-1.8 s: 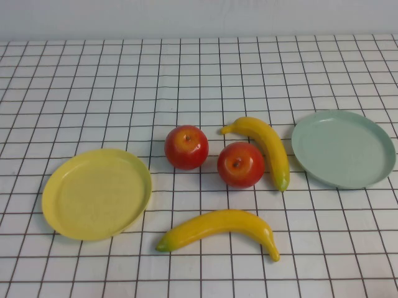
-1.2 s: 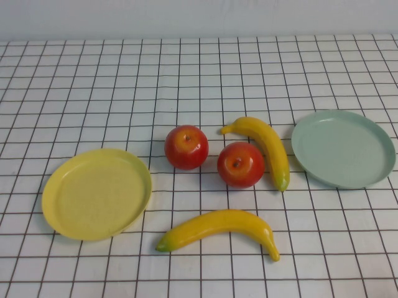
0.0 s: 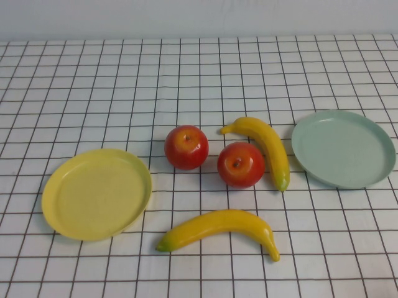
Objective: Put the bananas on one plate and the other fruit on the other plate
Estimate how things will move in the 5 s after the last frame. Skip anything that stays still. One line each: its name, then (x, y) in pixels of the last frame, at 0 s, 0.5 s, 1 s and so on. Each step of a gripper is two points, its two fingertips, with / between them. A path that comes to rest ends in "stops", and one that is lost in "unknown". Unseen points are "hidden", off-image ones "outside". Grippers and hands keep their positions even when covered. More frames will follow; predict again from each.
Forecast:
red apple: (187, 147) (187, 147) (187, 147) (187, 147) (187, 147) (187, 147) (187, 147) (189, 147) (190, 144) (173, 123) (111, 153)
robot's left gripper: outside outside outside outside (22, 132)/(22, 132) (110, 142)/(144, 156) (172, 123)/(203, 144) (179, 130)/(207, 151) (179, 128)/(208, 149) (163, 106)/(191, 126) (69, 157)/(105, 167)

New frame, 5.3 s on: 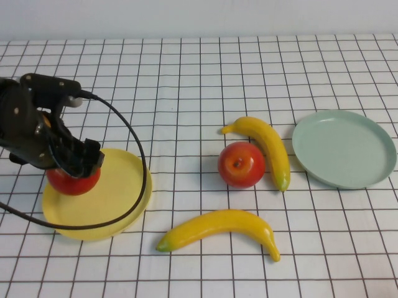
red apple: (73, 171) (75, 186) (68, 164) (69, 156) (71, 145) (94, 174) (116, 195) (125, 190) (123, 194) (125, 188) (125, 187)
red apple: (241, 165) (241, 165) (241, 165) (241, 165) (241, 165) (241, 165) (241, 165) (241, 165) (241, 165) (246, 166) (220, 164)
robot's left gripper: (54, 160)/(91, 168) (56, 174)/(95, 181) (46, 153)/(89, 160) (56, 166)/(99, 170) (49, 149)/(95, 154) (50, 150)/(96, 157) (60, 132)/(105, 137) (156, 100)/(196, 114) (222, 136)/(253, 151) (233, 152)/(258, 171) (238, 153)/(264, 171)

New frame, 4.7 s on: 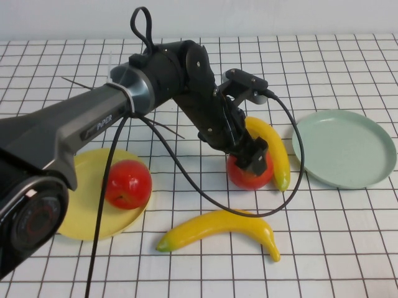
red apple: (127, 184) (124, 189) (121, 194) (118, 199) (100, 206) (114, 200) (118, 193) (111, 199) (111, 196) (113, 188) (109, 191)
red apple: (250, 167) (200, 162) (151, 157) (101, 153) (66, 180) (60, 185) stops
robot's left gripper: (234, 154)/(260, 173) (241, 155)/(264, 171) (199, 120)/(223, 139) (70, 122)/(104, 128) (53, 146)/(88, 151) (45, 89)/(47, 90) outside outside outside stops

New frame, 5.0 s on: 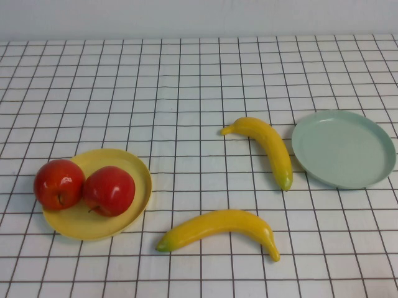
red apple: (109, 191) (119, 195) (119, 195) stops
large yellow banana: (221, 227) (221, 227) (221, 227) (221, 227) (229, 205) (237, 182) (250, 162) (286, 155) (322, 148) (350, 142) (350, 142)
smaller yellow banana: (267, 145) (267, 145) (267, 145) (267, 145) (267, 145) (267, 145) (267, 145) (267, 145) (267, 145) (268, 144) (272, 134)
robot's right gripper: outside outside outside (341, 212)/(351, 199) (241, 236)/(250, 198) (231, 236)/(236, 205) (286, 154)/(301, 141) (379, 127)/outside (350, 139)/(371, 134) (269, 122)/(287, 112) (264, 150)/(280, 138)

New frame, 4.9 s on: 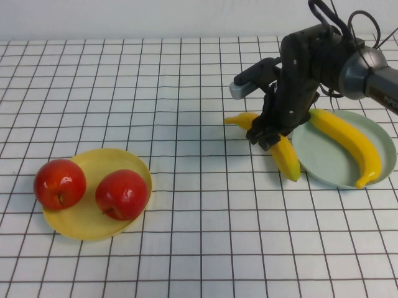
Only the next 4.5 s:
smaller yellow banana: (271, 139) (273, 115) (290, 121) (310, 134) (330, 147) stops
robot's right gripper: (263, 147)/(280, 135) (262, 141)/(276, 131) (327, 138)/(345, 131) (325, 148)/(343, 142) (329, 131)/(342, 127) outside outside outside outside outside

